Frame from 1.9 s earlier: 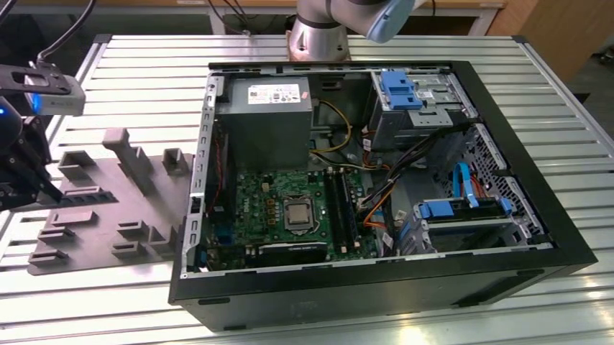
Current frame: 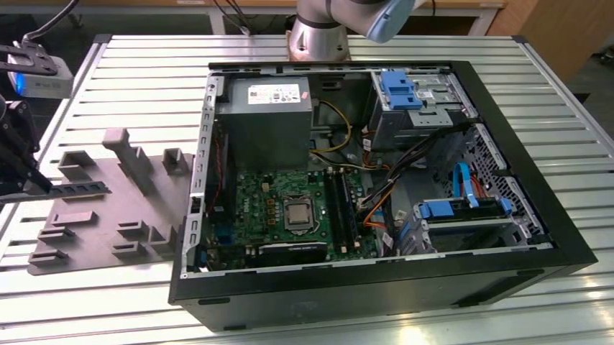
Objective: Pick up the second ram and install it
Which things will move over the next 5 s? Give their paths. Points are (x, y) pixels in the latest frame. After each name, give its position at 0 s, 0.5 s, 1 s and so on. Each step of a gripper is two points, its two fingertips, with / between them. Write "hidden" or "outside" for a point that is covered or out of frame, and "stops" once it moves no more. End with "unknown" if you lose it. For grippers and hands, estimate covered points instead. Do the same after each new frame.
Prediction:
RAM stick: (51, 193) (48, 190) (46, 188) (44, 186) (42, 185) (40, 183) (36, 179) (34, 176) (32, 174) stops
gripper: (41, 195)/(41, 197) (39, 193)/(38, 195) (37, 191)/(36, 193) (34, 190)/(34, 191) (32, 188)/(32, 189) (29, 185)/(29, 187) (26, 183)/(25, 184) (23, 180)/(22, 181) (20, 178)/(20, 179) stops

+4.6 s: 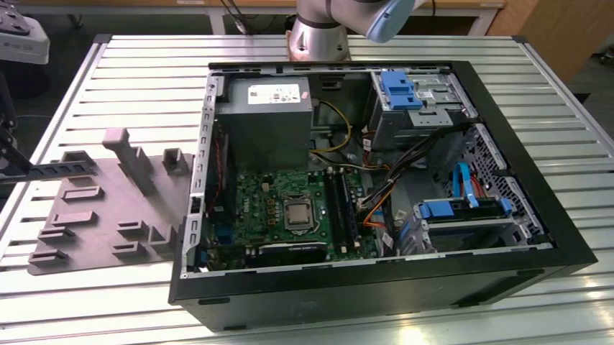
RAM stick: (30, 172) (28, 171) (27, 169) (25, 167) (22, 164) (19, 161) (16, 158) (13, 155) (11, 153) stops
gripper: (19, 176)/(18, 178) (17, 175)/(17, 176) (15, 173)/(15, 174) (14, 171)/(13, 172) (12, 169)/(11, 170) (9, 166)/(8, 167) (5, 163)/(4, 164) (1, 160)/(1, 161) outside outside outside

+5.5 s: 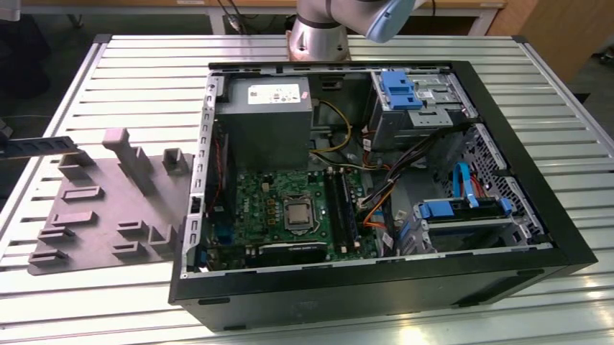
RAM stick: (8, 149) (11, 149) (14, 149) (17, 149) (20, 148) (22, 148) (24, 148) (27, 148) (30, 148) (34, 148) (38, 148)
gripper: outside outside (2, 152)/(1, 153) (4, 152)/(3, 153) (5, 152)/(5, 153) (7, 152)/(7, 153) (11, 152)/(10, 153) (15, 152)/(14, 153) (19, 151)/(19, 153) (23, 151)/(22, 152) (27, 151)/(26, 152)

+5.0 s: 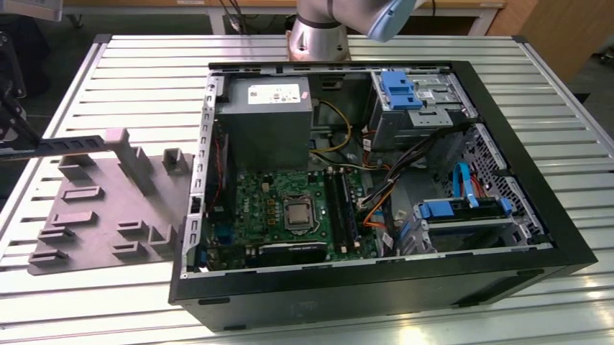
RAM stick: (38, 148) (42, 148) (47, 147) (52, 147) (57, 147) (62, 147) (67, 147) (73, 147) (79, 147) (84, 146) (90, 146)
gripper: (27, 151)/(26, 152) (32, 151)/(31, 152) (36, 150)/(36, 152) (41, 150)/(40, 152) (46, 150)/(46, 151) (52, 150)/(51, 151) (58, 149)/(58, 151) (64, 149)/(63, 150) (69, 149)/(69, 150) (75, 149)/(75, 150) (82, 148)/(81, 150)

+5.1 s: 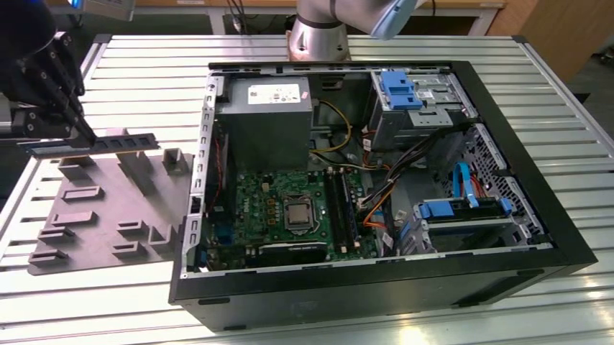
RAM stick: (91, 146) (99, 146) (107, 146) (113, 146) (119, 145) (124, 145) (130, 145) (135, 145) (140, 145) (145, 144) (150, 144)
gripper: (83, 148)/(82, 150) (91, 148)/(90, 149) (100, 147)/(99, 149) (107, 147)/(106, 148) (113, 147)/(113, 148) (119, 147)/(118, 148) (123, 146)/(123, 148) (128, 146)/(128, 147) (133, 146)/(133, 147) (138, 146)/(138, 147) (144, 145)/(143, 147)

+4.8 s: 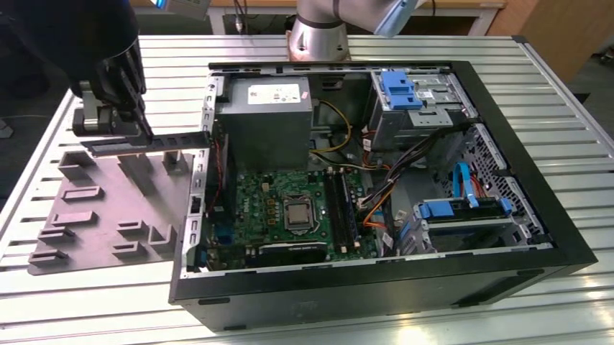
RAM stick: (148, 144) (153, 144) (158, 144) (163, 143) (167, 143) (172, 143) (176, 143) (180, 143) (185, 142) (189, 142) (193, 142)
gripper: (141, 145)/(141, 147) (147, 145)/(146, 147) (152, 145)/(152, 146) (157, 145)/(157, 146) (160, 144)/(160, 146) (165, 144)/(165, 146) (170, 144)/(170, 145) (174, 144)/(174, 145) (179, 144)/(178, 145) (184, 143)/(183, 145) (187, 143)/(187, 145)

